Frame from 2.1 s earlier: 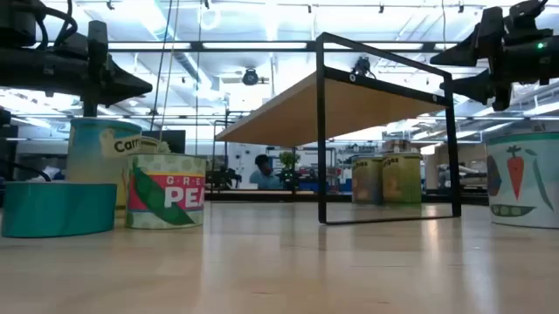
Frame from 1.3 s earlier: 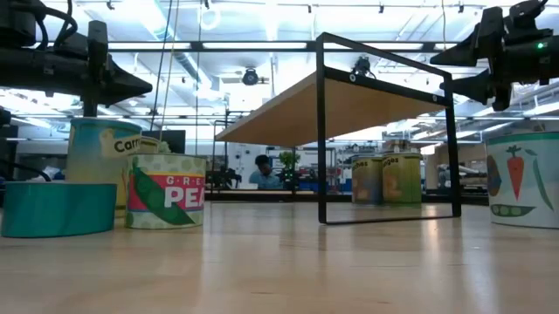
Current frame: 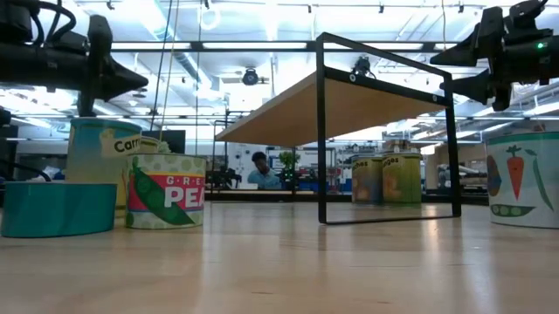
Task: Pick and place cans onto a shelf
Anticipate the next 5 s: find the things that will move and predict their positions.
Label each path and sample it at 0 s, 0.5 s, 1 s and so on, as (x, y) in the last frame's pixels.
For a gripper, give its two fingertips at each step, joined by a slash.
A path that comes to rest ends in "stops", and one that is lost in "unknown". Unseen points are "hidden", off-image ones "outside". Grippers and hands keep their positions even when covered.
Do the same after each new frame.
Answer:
robot's left gripper: (147, 83)/(148, 82) (142, 59)/(142, 57) (136, 9)/(135, 7) (145, 28)/(144, 15) (150, 29)/(149, 4) (147, 63)/(150, 41) (136, 79)/(138, 59) (117, 109)/(120, 96) (113, 132)/(99, 124) (99, 152)/(83, 145) (116, 154)/(110, 147)
robot's right gripper: (429, 63)/(440, 86) (429, 63)/(440, 87) (431, 57)/(440, 82) (451, 28)/(452, 65) (453, 22)/(449, 60) (430, 15)/(431, 48) (405, 12)/(414, 40) (387, 16)/(398, 43) (379, 14)/(390, 43) (378, 10)/(390, 40) (378, 8)/(389, 39)

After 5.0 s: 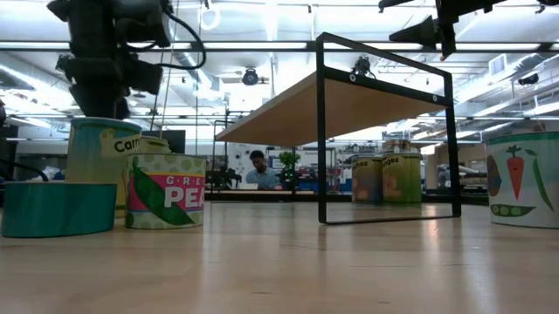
small can with pale yellow label: (144, 173) (164, 173) (165, 173) (165, 173) (165, 173) (168, 169) (197, 119) (243, 80) (280, 99) (282, 104) (284, 109)
robot's left gripper: (118, 155)/(112, 149) (141, 159)/(142, 154) (143, 151)/(132, 143) (168, 142)/(153, 136) (174, 158)/(167, 155) (175, 170)/(168, 169) (195, 100)/(199, 89) (259, 78)/(266, 67) (288, 102)/(284, 98) (290, 98)/(289, 99) (277, 92)/(274, 99)

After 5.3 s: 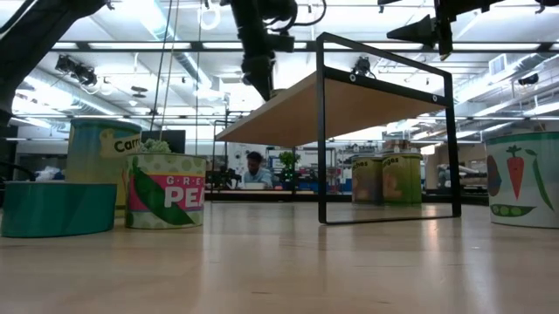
blue and yellow carrots can: (103, 167) (103, 167) (103, 167) (103, 167) (103, 167) (103, 167) (103, 167) (104, 168) (114, 164) (142, 139) (170, 115)
robot's left gripper: (269, 93)/(268, 102) (268, 92)/(269, 102) (244, 81)/(247, 81) (203, 50)/(205, 32) (121, 65)/(119, 33) (48, 114)/(12, 73) (24, 152)/outside (91, 167)/(66, 145) (122, 179)/(107, 165) (128, 177)/(123, 165) (171, 133)/(178, 124)

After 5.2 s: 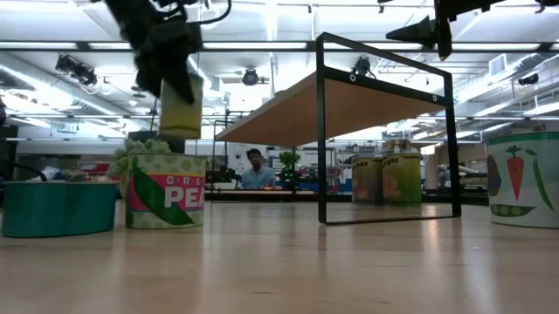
blue and yellow carrots can: (182, 106) (221, 106) (252, 106) (248, 108) stops
yellow-green oranges can: (402, 179) (402, 179) (402, 179) (402, 179) (402, 179) (402, 179) (402, 179) (402, 179) (402, 179) (399, 162) (392, 122)
robot's left gripper: (184, 112)/(194, 102) (233, 92)/(245, 84) (250, 111)/(261, 106) (245, 115)/(258, 109) (244, 114)/(257, 108) (241, 82)/(253, 75) (234, 57)/(247, 46) (228, 51)/(241, 39) (220, 47)/(233, 36) (219, 47)/(231, 36) (217, 48)/(228, 38)
robot's right gripper: (377, 3)/(386, 37) (377, 3)/(386, 37) (377, 2)/(386, 36) (377, 2)/(386, 36) (377, 2)/(386, 36) (373, 23)/(386, 50) (384, 102)/(401, 115) (384, 142)/(400, 147) (389, 163)/(405, 163) (391, 176)/(404, 175) (392, 124)/(398, 128)

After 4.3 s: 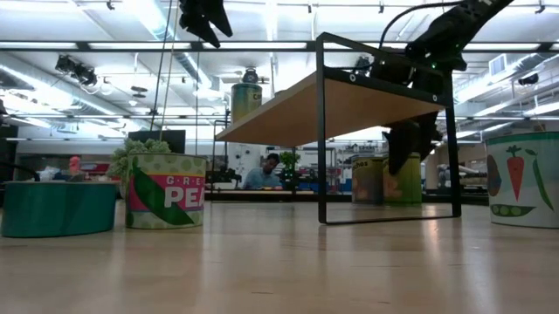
yellow-green oranges can: (402, 179) (395, 138) (372, 99) (333, 85) (314, 96) (313, 101) stops
robot's left gripper: (220, 47)/(231, 37) (217, 48)/(228, 38) (217, 48)/(228, 38) (216, 49)/(227, 38) (215, 49)/(226, 39) (215, 50)/(226, 39) (214, 50)/(225, 40) (215, 50)/(225, 38) (213, 28)/outside (186, 64)/(182, 29) (196, 70)/(191, 43)
robot's right gripper: (390, 174)/(406, 174) (404, 161)/(413, 162) (368, 79)/(376, 88) (316, 69)/(324, 81) (304, 90)/(313, 99) (302, 96)/(312, 105) (299, 87)/(311, 97) (299, 73)/(312, 85) (310, 45)/(322, 58) (341, 33)/(352, 46) (373, 23)/(384, 46)

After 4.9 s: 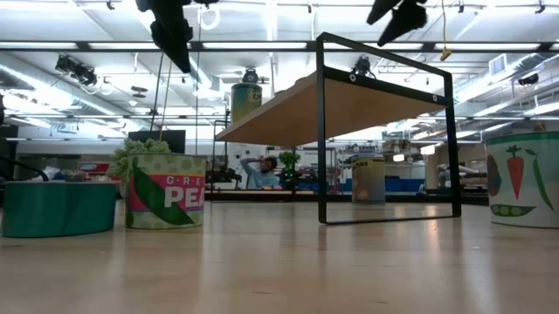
white mixed vegetables can: (531, 180) (531, 180) (531, 180) (531, 180) (531, 180) (531, 180) (529, 179) (528, 178) (532, 168) (536, 128) (547, 85)
robot's left gripper: (189, 73)/(185, 45) (184, 77)/(168, 62) (144, 79)/(133, 57) (146, 71)/(142, 49) (146, 72)/(145, 52) (146, 72)/(143, 51) (146, 72)/(143, 51) (146, 72)/(144, 51) (146, 72)/(144, 51) (153, 67)/(151, 45) (155, 67)/(152, 45)
robot's right gripper: (368, 24)/(378, 45) (386, 38)/(402, 59) (441, 75)/(465, 93) (486, 55)/(510, 81) (513, 111)/(536, 128) (498, 126)/(524, 139) (500, 158)/(527, 165) (503, 182)/(525, 181) (504, 181)/(524, 182) (500, 133)/(519, 145) (523, 73)/(535, 101)

